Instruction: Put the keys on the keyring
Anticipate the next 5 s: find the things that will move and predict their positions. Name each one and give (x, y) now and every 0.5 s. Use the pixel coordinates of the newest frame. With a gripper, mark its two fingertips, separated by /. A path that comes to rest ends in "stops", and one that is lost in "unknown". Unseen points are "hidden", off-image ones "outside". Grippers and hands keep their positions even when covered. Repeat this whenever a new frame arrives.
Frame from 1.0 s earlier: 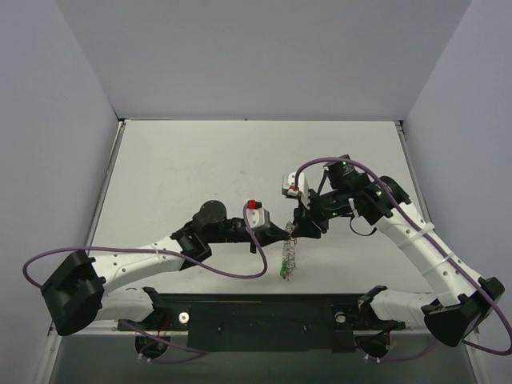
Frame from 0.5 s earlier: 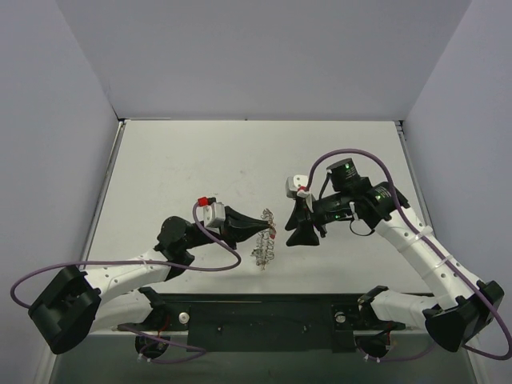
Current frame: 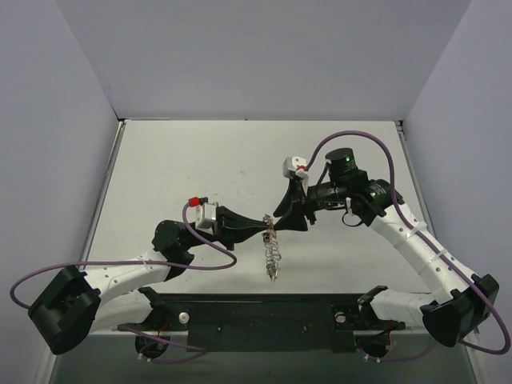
large metal keyring disc with small rings and tags: (271, 246) (271, 239) (266, 240) (268, 239) (269, 239) (266, 244) (265, 242) (263, 233) (262, 209) (258, 188) (255, 162)
key with red tag: (272, 230) (270, 227) (270, 229) (270, 230) (270, 231) (270, 232) (269, 227) (267, 220) (262, 197) (258, 176) (246, 156)
robot's left gripper: (268, 225)/(268, 225) (266, 224)/(266, 224) (264, 224)/(264, 224) (263, 223)/(263, 223) (264, 225)/(264, 225) (264, 226)/(264, 226) (264, 227)/(264, 227) (263, 224)/(263, 224) (265, 202)/(265, 202) (254, 165)/(254, 165) (247, 141)/(247, 141)
robot's right gripper: (274, 226)/(273, 215) (272, 224)/(272, 221) (271, 226)/(271, 224) (272, 232)/(271, 222) (272, 231)/(271, 223) (271, 229)/(270, 227) (270, 232)/(269, 230) (270, 218)/(271, 213) (302, 191)/(311, 180) (346, 191)/(364, 182) (344, 221)/(362, 212)

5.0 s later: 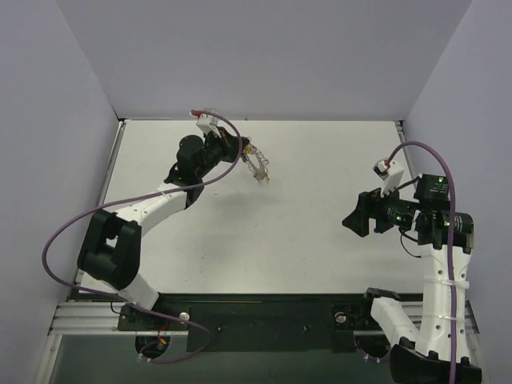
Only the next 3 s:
large metal keyring disc with small rings and tags: (255, 162) (252, 158) (236, 185) (230, 199) stops
key with red tag: (246, 156) (254, 179) (228, 188) (223, 206) stops
robot's left gripper: (247, 140)/(247, 140) (242, 140)/(242, 140) (220, 186)/(220, 186) (197, 196)/(212, 193) (175, 178)/(195, 177) (176, 190)/(196, 191) (179, 194)/(199, 196)
robot's right gripper: (344, 221)/(362, 212) (343, 222)/(360, 215) (340, 225)/(357, 217) (340, 226)/(358, 218) (356, 211)/(385, 213) (366, 205)/(396, 213) (367, 200)/(397, 210)

